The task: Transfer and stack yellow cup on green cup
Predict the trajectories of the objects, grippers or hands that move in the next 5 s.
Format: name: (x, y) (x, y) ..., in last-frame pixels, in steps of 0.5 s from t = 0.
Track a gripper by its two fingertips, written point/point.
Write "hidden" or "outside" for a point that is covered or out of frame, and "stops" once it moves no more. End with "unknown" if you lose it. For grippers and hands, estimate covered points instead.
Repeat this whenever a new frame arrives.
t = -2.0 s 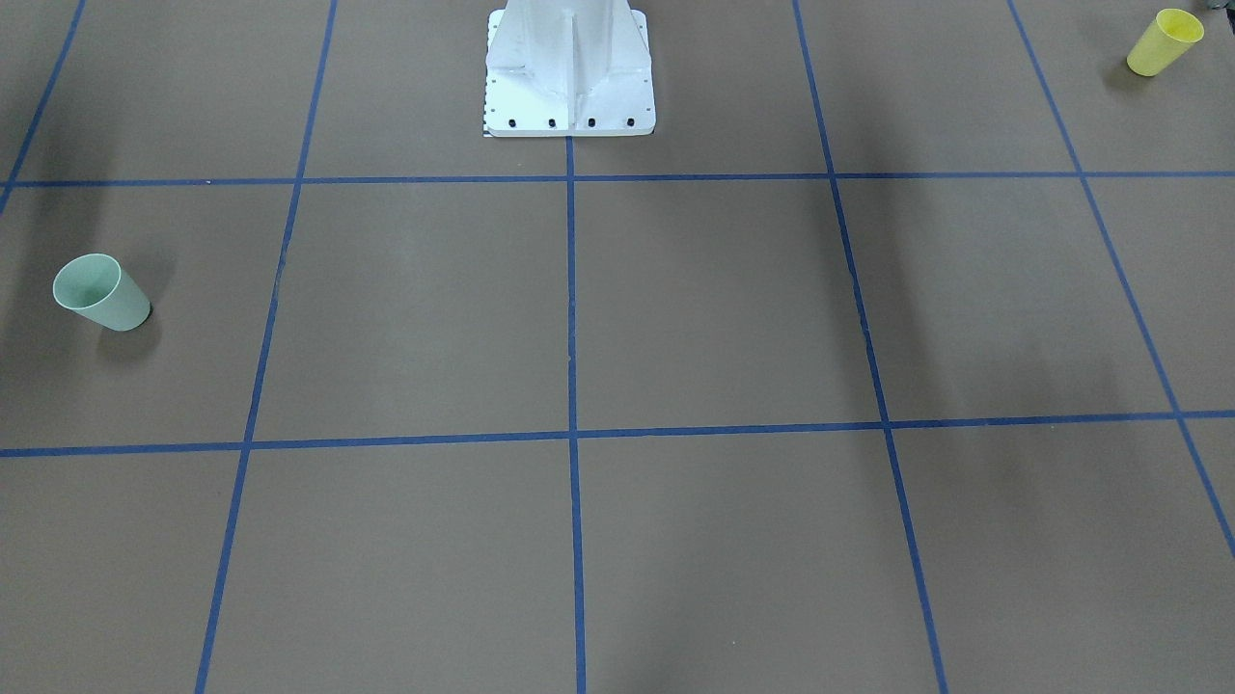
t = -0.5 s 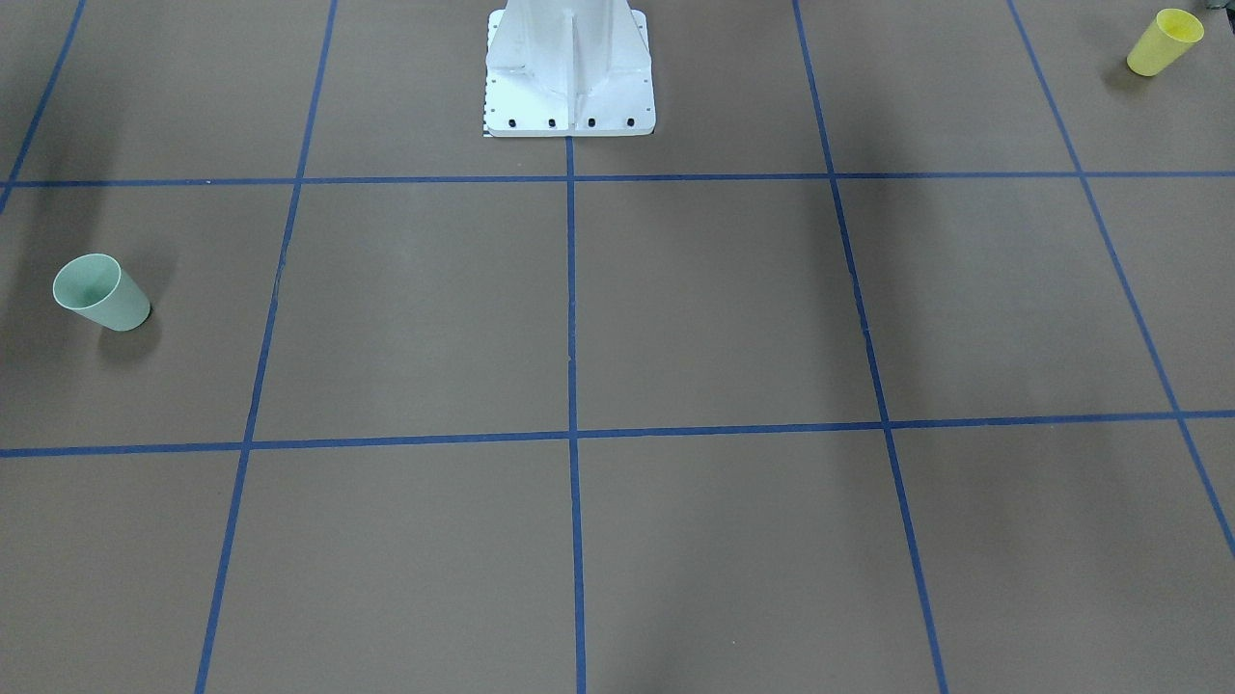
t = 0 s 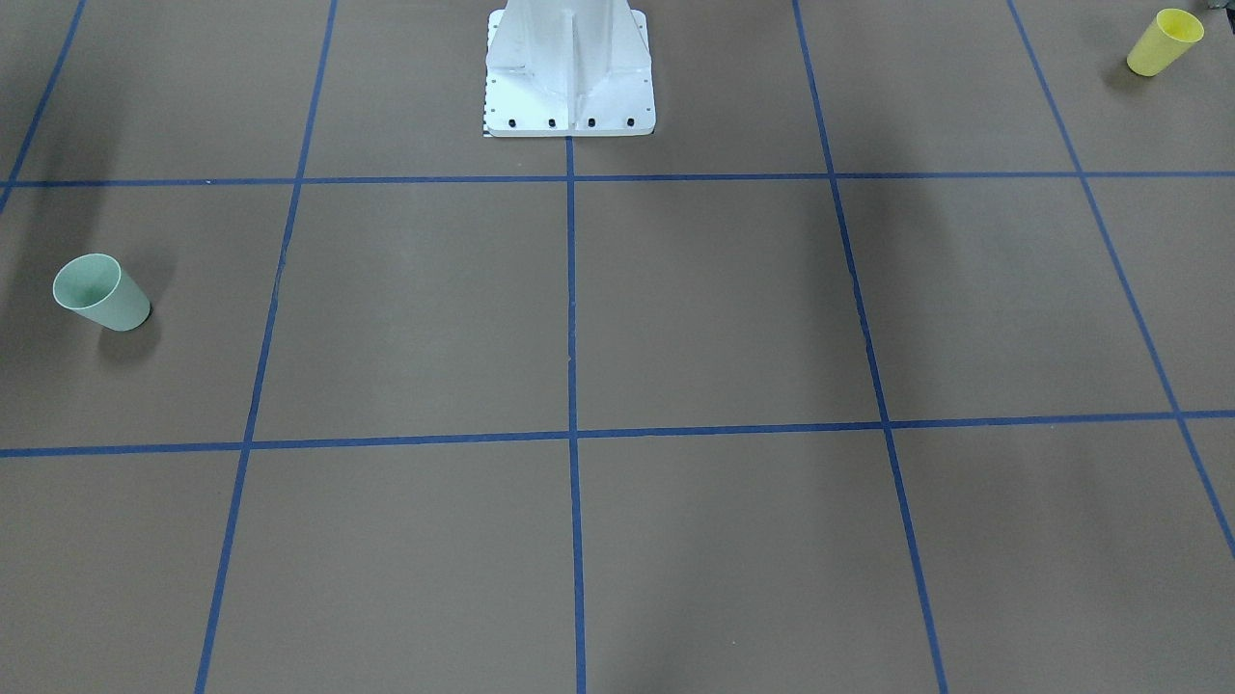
robot's left gripper: outside outside outside outside outside outside outside outside outside outside (1211, 56)/outside

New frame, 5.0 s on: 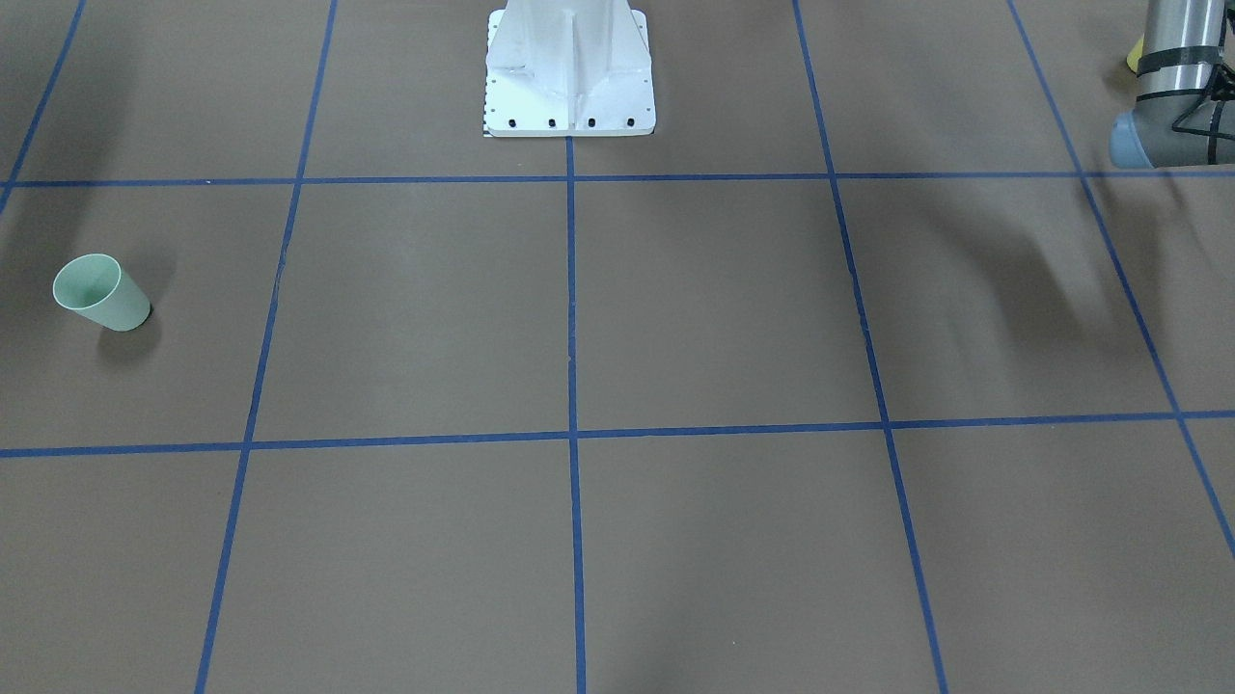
robot's left gripper: (1210, 57)/outside (1178, 62)/(1222, 80) (1167, 63)/(1209, 77) (1162, 58)/(1204, 68) (1154, 59)/(1194, 67) (1149, 58)/(1187, 65) (1150, 53)/(1186, 61) (1150, 48)/(1185, 57) (1149, 48)/(1181, 57) (1150, 49)/(1165, 54) (1154, 52)/(1156, 53)

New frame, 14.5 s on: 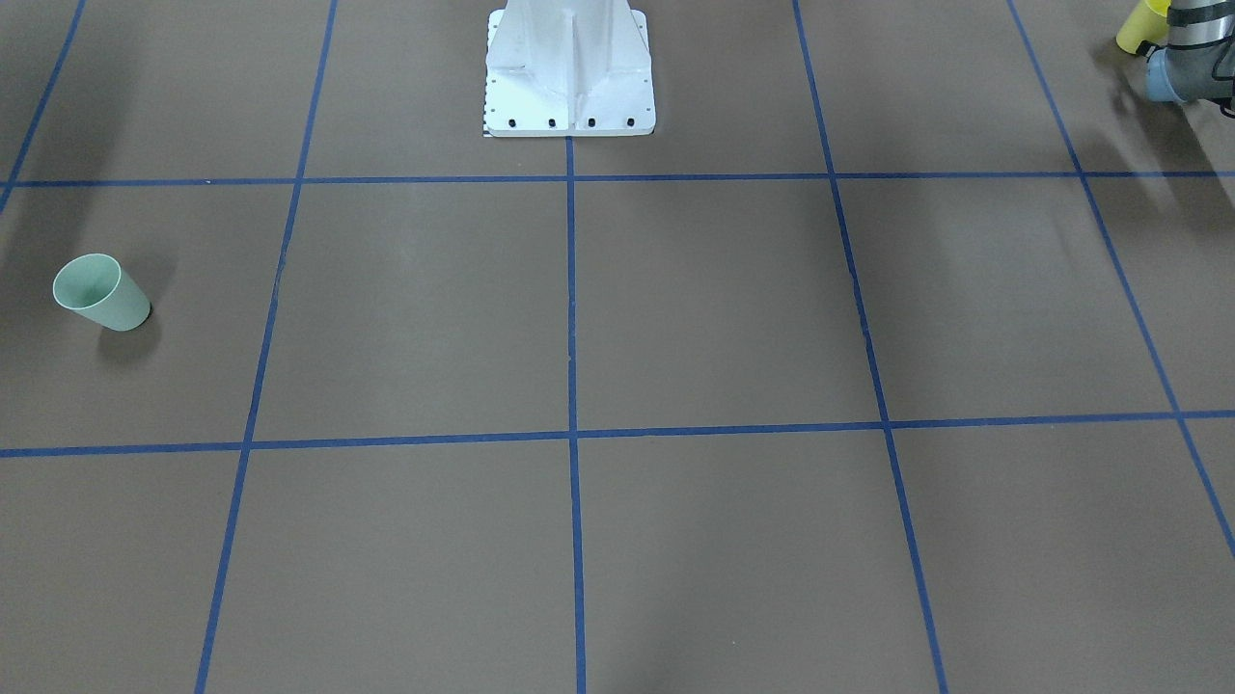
robot's left gripper: (1142, 44)/(1164, 49) (1144, 39)/(1177, 43) (1137, 42)/(1170, 45) (1134, 42)/(1166, 44) (1137, 31)/(1169, 32) (1142, 16)/(1173, 17) (1140, 17)/(1170, 18) (1139, 17)/(1161, 18) (1138, 19)/(1159, 20) (1138, 17)/(1159, 18) outside

